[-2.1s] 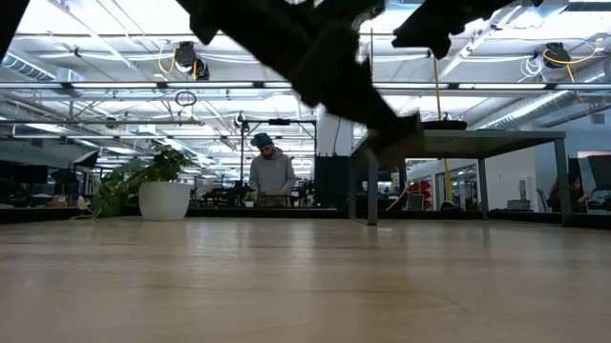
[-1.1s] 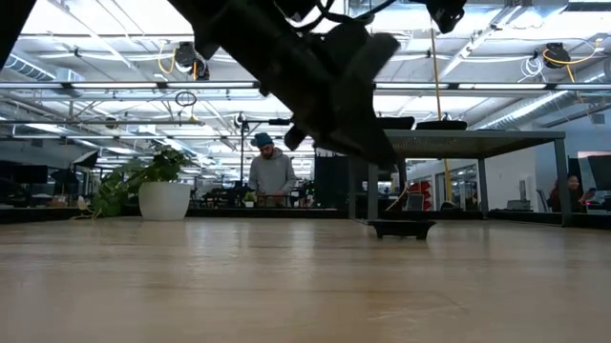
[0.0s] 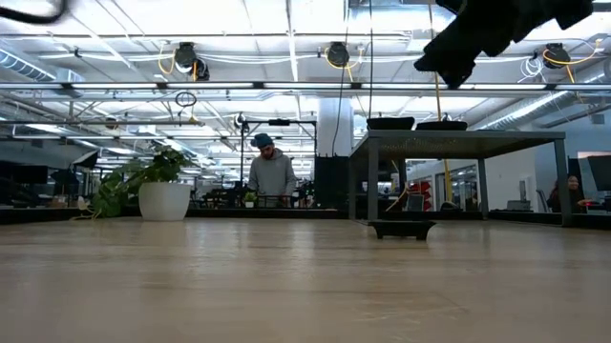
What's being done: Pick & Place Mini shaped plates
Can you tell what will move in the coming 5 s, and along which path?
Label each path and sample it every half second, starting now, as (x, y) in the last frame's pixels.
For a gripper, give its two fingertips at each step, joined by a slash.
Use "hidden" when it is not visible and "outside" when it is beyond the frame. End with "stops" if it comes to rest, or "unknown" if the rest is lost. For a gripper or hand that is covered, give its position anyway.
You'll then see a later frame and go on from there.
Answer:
small black footed plate: (402, 230) (402, 230) (402, 230) (402, 230) (402, 230) (402, 230) (408, 229) (417, 229) stops
small black footed plate: hidden hidden hidden hidden (98, 191) (299, 208) (335, 224) (327, 231) stops
robot's left gripper: outside outside outside outside outside (371, 163)/(373, 162) (363, 195)/(368, 194) (373, 181)/(399, 161) outside outside outside
robot's right gripper: (425, 49)/(418, 63) (415, 28)/(408, 42) (425, 17)/(415, 33) outside/(423, 12) outside/(423, 12) (431, 2)/(420, 19) (423, 9)/(413, 24) (427, 22)/(418, 37) (432, 76)/(420, 86) (426, 152)/(408, 159) (410, 224)/(394, 218)

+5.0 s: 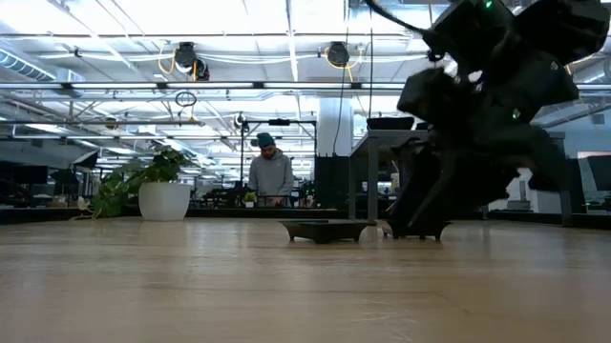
small black footed plate: (417, 229) (410, 224) (407, 221) (410, 231) (410, 231) (398, 228) (389, 186) (407, 54) (449, 54) (483, 71) (479, 111)
robot's right gripper: (410, 224)/(394, 218) (404, 231)/(400, 229) (391, 80)/(391, 80) (417, 61)/(415, 65) (427, 171)/(409, 175) (413, 242)/(405, 237) (407, 206)/(406, 206) outside (448, 44)/(448, 44) (472, 67)/(472, 67) (469, 110)/(469, 110)

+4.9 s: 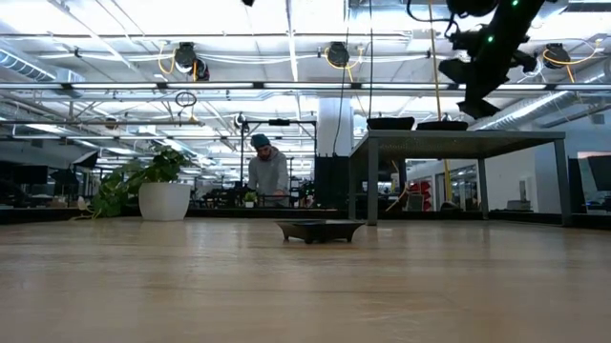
small black footed plate: (478, 109) (482, 121) (481, 124) (482, 125) (485, 129) (486, 131) (486, 131) (486, 131) (486, 131) (486, 131) hidden
small black footed plate: (320, 231) (320, 231) (320, 231) (320, 231) (320, 231) (320, 231) (320, 231) (320, 231) (320, 231) (311, 230) (324, 208)
robot's right gripper: (467, 105)/(468, 105) (472, 118)/(472, 117) (471, 120)/(471, 119) (470, 120)/(471, 120) (468, 121)/(471, 120) (452, 111)/(458, 109) (397, 70)/(396, 74) (379, 82)/(373, 91) (345, 149)/(338, 156) (334, 231)/(325, 227) (338, 215)/(337, 214)

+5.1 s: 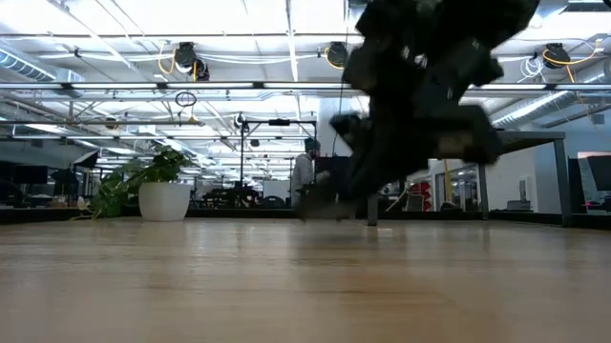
small black footed plate: (327, 202) (351, 61) (440, 67) (475, 111) (479, 124) (478, 122) (485, 125) (488, 128) stops
robot's right gripper: (347, 194)/(346, 194) (361, 57)/(361, 57) (440, 60)/(440, 60) (465, 110)/(465, 110) (468, 122)/(468, 122) (467, 119)/(467, 119) (475, 121)/(475, 121) (466, 117)/(474, 115) (456, 56)/(463, 60) (494, 30)/(501, 36) (480, 70)/(486, 79)

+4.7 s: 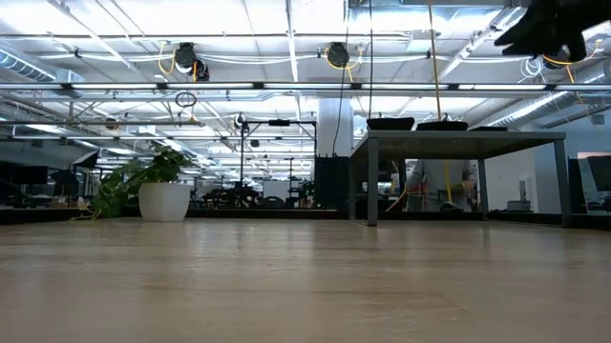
robot's left gripper: outside outside outside (147, 32)/(147, 21) (160, 77)/(160, 66) (165, 113)/(165, 103) stops
robot's right gripper: (494, 44)/(501, 52) (467, 69)/(470, 80) (466, 77)/(468, 88) (462, 99)/(464, 109) stops

